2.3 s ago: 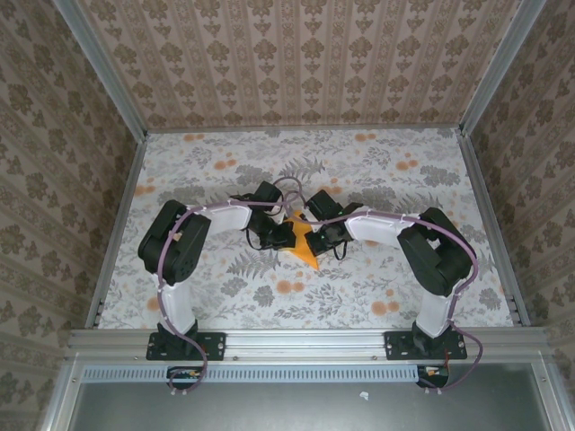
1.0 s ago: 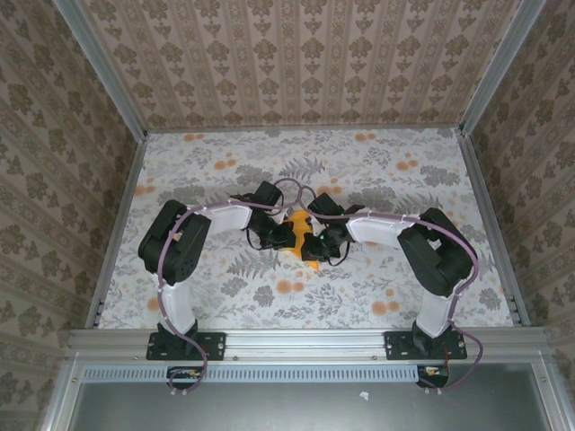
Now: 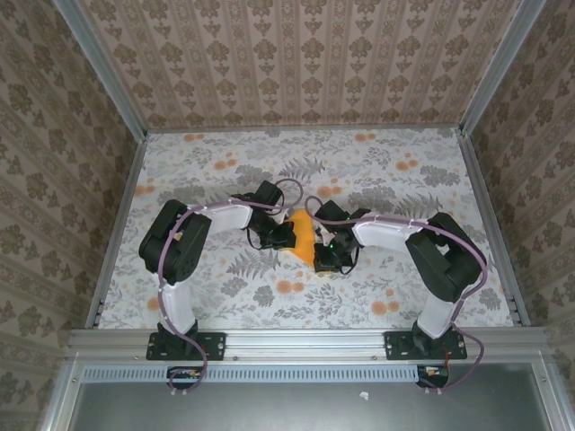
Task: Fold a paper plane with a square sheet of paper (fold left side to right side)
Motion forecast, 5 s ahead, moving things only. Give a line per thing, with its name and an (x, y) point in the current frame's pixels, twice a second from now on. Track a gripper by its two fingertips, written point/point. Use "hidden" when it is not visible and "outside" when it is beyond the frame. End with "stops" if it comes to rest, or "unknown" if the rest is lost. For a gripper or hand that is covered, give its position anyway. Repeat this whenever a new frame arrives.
robot's left gripper: (293, 248)/(293, 248) (293, 248)/(293, 248) (293, 243)/(295, 242) (301, 253)/(302, 253) (303, 256)/(303, 256) (300, 256)/(300, 256) (293, 250)/(293, 250) (282, 243)/(282, 243) (268, 235)/(273, 235) (268, 240)/(281, 234) (282, 242)/(293, 235)
robot's right gripper: (319, 272)/(321, 272) (313, 258)/(315, 258) (312, 260)/(312, 260) (313, 260)/(313, 260) (313, 260)/(313, 260) (314, 260)/(314, 260) (314, 261)/(314, 261) (314, 261)/(314, 261) (316, 259)/(321, 259) (311, 245)/(328, 242) (313, 244)/(331, 238)

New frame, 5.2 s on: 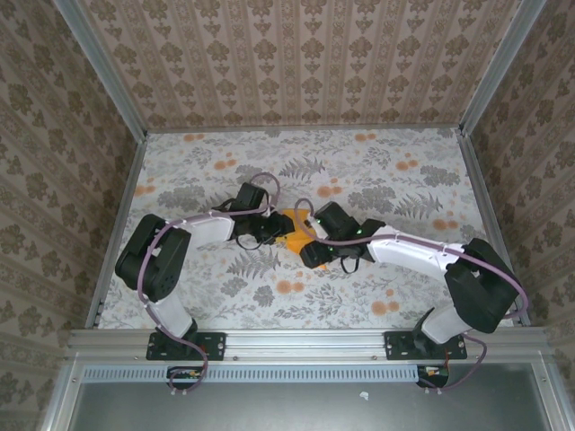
robot's left gripper: (287, 236)/(294, 232) (294, 228)/(298, 225) (292, 230)/(297, 227) (280, 225)/(290, 218) (283, 234)/(289, 230) (292, 236)/(299, 232) stops
robot's right gripper: (306, 256)/(323, 247) (305, 261)/(318, 253) (307, 256)/(315, 251) (311, 253)/(312, 252) (311, 255)/(311, 255) (312, 256)/(312, 256) (311, 255)/(312, 255) (308, 247)/(316, 246) (306, 244)/(313, 245) (310, 245)/(311, 245) (315, 244)/(316, 244)

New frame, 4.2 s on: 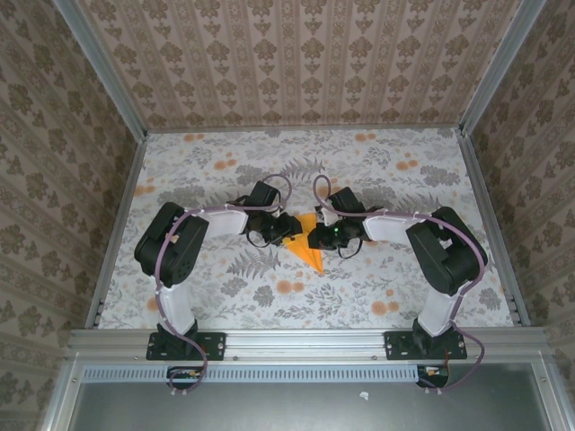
robot's left gripper: (293, 239)/(300, 234) (293, 239)/(300, 234) (293, 239)/(301, 234) (293, 239)/(301, 234) (293, 239)/(301, 234) (295, 230)/(300, 227) (305, 229)/(308, 227) (301, 232)/(304, 231) stops
robot's right gripper: (308, 246)/(310, 246) (313, 245)/(313, 245) (316, 244)/(316, 244) (317, 246)/(317, 246) (317, 245)/(317, 245) (317, 245)/(317, 245) (317, 245)/(317, 245) (317, 245)/(317, 245) (317, 239)/(322, 239) (310, 254)/(312, 255) (313, 258)/(315, 258)

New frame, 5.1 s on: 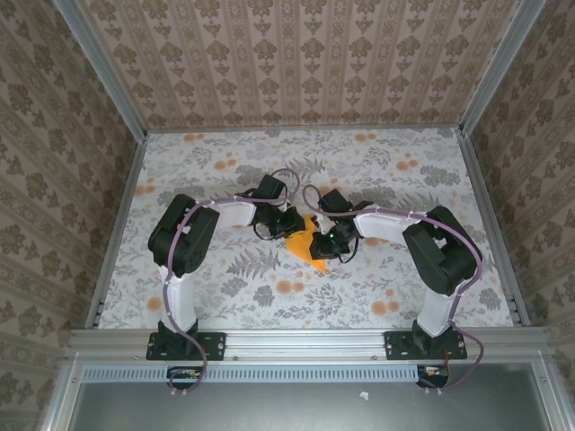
robot's left gripper: (301, 233)/(303, 231) (301, 233)/(303, 231) (301, 233)/(303, 232) (300, 234)/(303, 233) (299, 234)/(302, 233) (298, 233)/(300, 231) (296, 232)/(300, 230) (308, 240)/(310, 239) (311, 247)/(312, 247) (311, 247)/(311, 247) (302, 239)/(302, 239)
robot's right gripper: (313, 258)/(315, 258) (314, 261)/(316, 261) (316, 266)/(318, 266) (321, 272)/(322, 272) (330, 282)/(331, 282) (317, 260)/(317, 260) stops

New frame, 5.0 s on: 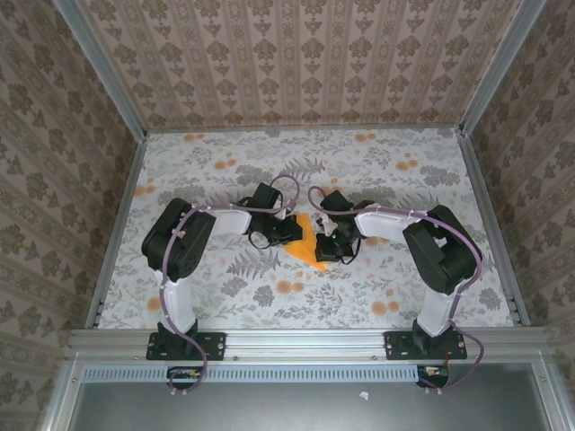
orange folded paper: (300, 238) (300, 238) (300, 238) (301, 238) (302, 239) (303, 239) (304, 240) (305, 240) (304, 240) (299, 225) (294, 207)
robot's left gripper: (301, 239)/(301, 239) (289, 227)/(289, 227) (274, 215)/(274, 215) (298, 226)/(298, 226) (297, 231)/(297, 231) (297, 231)/(297, 231) (297, 232)/(297, 232) (298, 233)/(298, 233) (286, 209)/(295, 207) (290, 232)/(299, 228) (299, 222)/(299, 222)
robot's right gripper: (321, 262)/(321, 262) (321, 262)/(321, 262) (321, 262)/(321, 262) (321, 262)/(321, 262) (325, 259)/(325, 259) (307, 246)/(307, 246) (310, 252)/(310, 252) (325, 264)/(325, 264) (323, 245)/(338, 246) (318, 232)/(345, 232) (330, 220)/(353, 226)

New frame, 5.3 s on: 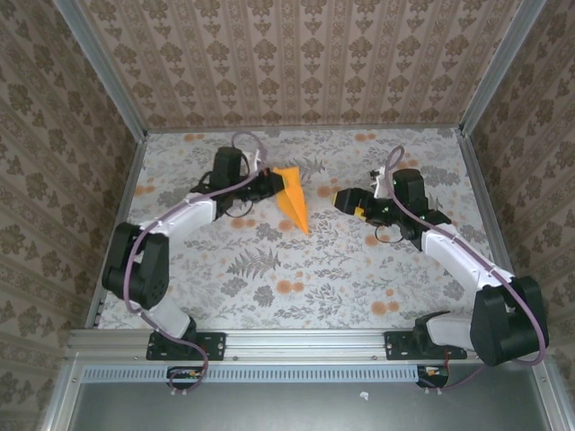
orange folded paper: (291, 196) (291, 165) (294, 164) (294, 166) (303, 169) (315, 190) (320, 216) (322, 229) stops
robot's left gripper: (287, 185)/(287, 185) (281, 148)/(281, 148) (283, 146)/(283, 146) (285, 150)/(285, 150) (279, 159)/(285, 156) (221, 177)/(237, 170) (203, 185)/(221, 176) (211, 189)/(228, 180) (240, 211)/(255, 202) (287, 224)/(301, 215) (303, 220)/(311, 215)
robot's right gripper: (332, 201)/(350, 209) (315, 188)/(326, 194) (302, 175)/(306, 181) (302, 169)/(304, 171) (308, 177)/(309, 177) (321, 192)/(322, 192) (324, 213)/(325, 211) (317, 242)/(322, 231) (319, 243)/(343, 227) (343, 215)/(371, 221) (342, 210)/(368, 216)

